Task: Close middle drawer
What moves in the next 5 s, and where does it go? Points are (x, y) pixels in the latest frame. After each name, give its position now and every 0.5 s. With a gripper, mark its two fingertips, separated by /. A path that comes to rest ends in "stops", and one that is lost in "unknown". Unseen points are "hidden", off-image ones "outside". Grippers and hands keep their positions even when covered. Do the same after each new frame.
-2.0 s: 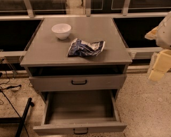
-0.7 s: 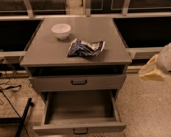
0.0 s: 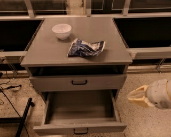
robot gripper: (127, 96)/(128, 99) (126, 96)/(127, 99) (124, 103)/(125, 106) (121, 116)/(121, 119) (116, 127)/(116, 129) (112, 134)/(112, 136) (110, 136)/(110, 136) outside outside (106, 136)/(106, 136) (105, 136)/(105, 136)

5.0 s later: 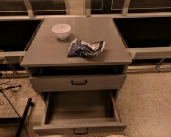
gray drawer with black handle: (80, 111) (80, 111) (80, 111) (80, 110) (80, 109) (80, 107) (80, 104) (80, 100) (80, 96) (80, 96) (80, 94)
robot gripper: (105, 136)/(105, 136) (104, 136)/(104, 136) (103, 134)/(104, 136) (102, 131)/(102, 133) (100, 129)/(100, 131) (98, 125)/(98, 128) (96, 122)/(96, 124) (94, 117)/(94, 119) (92, 113)/(92, 115) (93, 110)/(93, 113) (92, 107)/(93, 110)

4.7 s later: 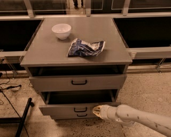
gray drawer with black handle: (80, 96) (80, 93) (80, 91) stops
robot gripper: (93, 109)/(93, 112) (92, 106)/(92, 109) (92, 104)/(92, 106) (92, 106)/(92, 108) (92, 108)/(92, 110) (92, 110)/(92, 112) (92, 108)/(92, 110) (92, 105)/(92, 107) (91, 104)/(91, 106) stops

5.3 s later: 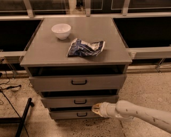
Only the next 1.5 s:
robot gripper: (92, 108)/(92, 110) (93, 111)/(93, 113) (93, 112)/(93, 114) (97, 103)/(94, 125)

